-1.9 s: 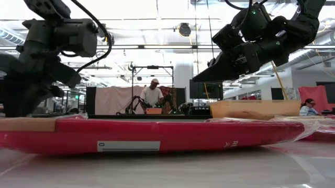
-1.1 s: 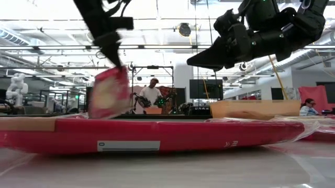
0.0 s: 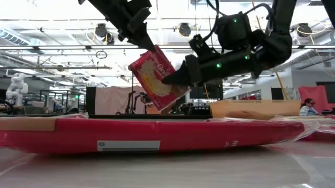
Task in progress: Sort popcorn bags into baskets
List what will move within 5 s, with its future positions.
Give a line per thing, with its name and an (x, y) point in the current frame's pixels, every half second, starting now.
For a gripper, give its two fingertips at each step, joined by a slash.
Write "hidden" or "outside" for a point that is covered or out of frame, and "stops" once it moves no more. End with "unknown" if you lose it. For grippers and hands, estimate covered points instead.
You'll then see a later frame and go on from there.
red popcorn bag: (159, 78) (162, 77) (163, 76) (165, 75) (167, 73) (178, 79) (181, 86) (178, 91) (167, 88) (157, 84) (150, 55)
robot's left gripper: (154, 51)/(155, 51) (157, 49)/(157, 48) (157, 48)/(157, 48) (160, 45)/(160, 45) (160, 44)/(160, 44) (160, 41)/(162, 40) (173, 31)/(178, 26) (175, 70)/(179, 68) (174, 82)/(174, 82) (158, 77)/(158, 77) (143, 55)/(143, 54)
robot's right gripper: (164, 82)/(168, 83) (183, 85)/(186, 83) (193, 99)/(196, 97) (188, 96)/(189, 97) (179, 75)/(180, 76) (186, 83)/(186, 83) (207, 78)/(207, 79) (197, 87)/(196, 87) (193, 85)/(193, 85) (193, 78)/(193, 78) (181, 69)/(183, 72)

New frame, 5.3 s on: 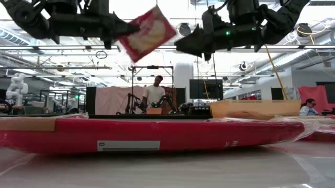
red popcorn bag: (146, 34) (152, 17) (155, 20) (167, 27) (193, 41) (228, 58) (247, 72) (260, 85) (261, 90) hidden hidden
robot's left gripper: (140, 30)/(140, 29) (143, 12)/(143, 12) (145, 14)/(145, 13) (148, 32)/(148, 27) (149, 46)/(150, 40) (149, 43)/(149, 37) (149, 42)/(149, 37) (149, 42)/(148, 36) (148, 46)/(147, 41) stops
robot's right gripper: (176, 45)/(178, 50) (170, 23)/(171, 29) (159, 27)/(159, 31) (168, 29)/(168, 30) (207, 37)/(207, 38) (236, 54)/(236, 54) (258, 68)/(258, 68) (262, 79)/(263, 79) (264, 83)/(264, 84) (262, 91)/(264, 91) (237, 95)/(239, 95)

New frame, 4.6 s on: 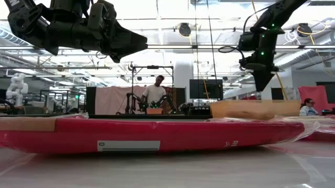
red popcorn bag: (55, 122) (55, 122) (55, 122) (55, 122) (55, 122) (55, 122) (55, 122) (55, 122) (55, 122) (60, 121) (83, 112)
robot's left gripper: (148, 46)/(147, 41) (149, 48)/(148, 43) (149, 48)/(148, 42) (149, 47)/(148, 41) (149, 42)/(149, 36) (149, 42)/(149, 36) (149, 44)/(148, 38) (120, 74)/(114, 68) (90, 114)/(75, 102) (73, 119)/(66, 117) (113, 94)/(112, 94)
robot's right gripper: (259, 91)/(262, 91) (239, 99)/(240, 99) (262, 109)/(263, 108) (260, 106)/(261, 105) (264, 114)/(264, 114) (273, 107)/(273, 107) (247, 95)/(247, 95) (216, 77)/(216, 77) (224, 78)/(224, 78) (224, 77)/(224, 77) (215, 60)/(215, 60)

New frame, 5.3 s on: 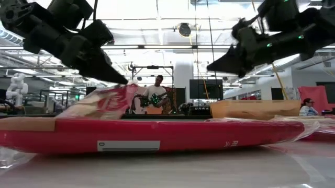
red popcorn bag: (99, 104) (112, 101) (114, 98) (138, 94) (138, 77) (136, 65) (135, 46) (136, 32) (144, 46) (162, 77) (161, 93)
robot's left gripper: (128, 82)/(128, 82) (138, 73)/(138, 73) (138, 71)/(138, 71) (140, 44)/(140, 41) (142, 52)/(141, 45) (139, 44)/(139, 44) (121, 18)/(121, 18) (123, 6)/(123, 6) (130, 23)/(130, 20) (148, 38)/(149, 33) (163, 70)/(165, 66)
robot's right gripper: (208, 68)/(208, 69) (159, 85)/(163, 92) (136, 88)/(138, 93) (154, 85)/(154, 85) (153, 64)/(153, 64) (157, 62)/(158, 62) (167, 70)/(171, 72) (163, 34)/(165, 39) (171, 46)/(171, 47) (183, 69)/(183, 69) (182, 85)/(183, 86)

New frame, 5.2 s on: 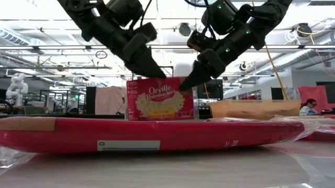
red popcorn bag: (160, 99) (150, 88) (136, 61) (137, 34) (152, 20) (153, 25) (153, 24) (153, 24) (154, 25) (159, 32) (182, 45)
robot's left gripper: (163, 80)/(165, 78) (159, 80)/(159, 80) (135, 53)/(135, 53) (134, 24)/(133, 23) (147, 10)/(147, 9) (149, 13)/(149, 12) (148, 10)/(148, 9) (148, 10)/(148, 9) (148, 13)/(148, 12) (150, 19)/(150, 17) (145, 46)/(146, 37)
robot's right gripper: (181, 87)/(181, 87) (176, 78)/(176, 79) (175, 73)/(176, 74) (172, 58)/(174, 60) (169, 28)/(169, 32) (169, 33)/(169, 38) (169, 22)/(171, 29) (169, 31)/(172, 38) (169, 22)/(171, 29) (171, 28)/(171, 28) (194, 37)/(194, 37)

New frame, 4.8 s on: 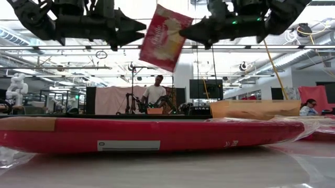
red popcorn bag: (166, 39) (202, 58) (222, 74) (232, 85) (233, 94) hidden hidden hidden hidden hidden hidden
robot's left gripper: (146, 35)/(147, 28) (147, 53)/(147, 45) (147, 52)/(147, 45) (147, 51)/(147, 45) (147, 51)/(146, 44) (147, 51)/(146, 44) (147, 53)/(146, 47) (147, 53)/(146, 47) (146, 54)/(145, 47) (116, 45)/(95, 22) (87, 123)/(46, 102)
robot's right gripper: (180, 33)/(180, 33) (213, 50)/(213, 50) (233, 66)/(233, 67) (236, 73)/(236, 73) (238, 81)/(239, 82) (236, 86)/(239, 88) (231, 93)/(234, 93) (235, 111)/(236, 111) (229, 94)/(230, 94) (210, 66)/(210, 67) (213, 56)/(212, 57)

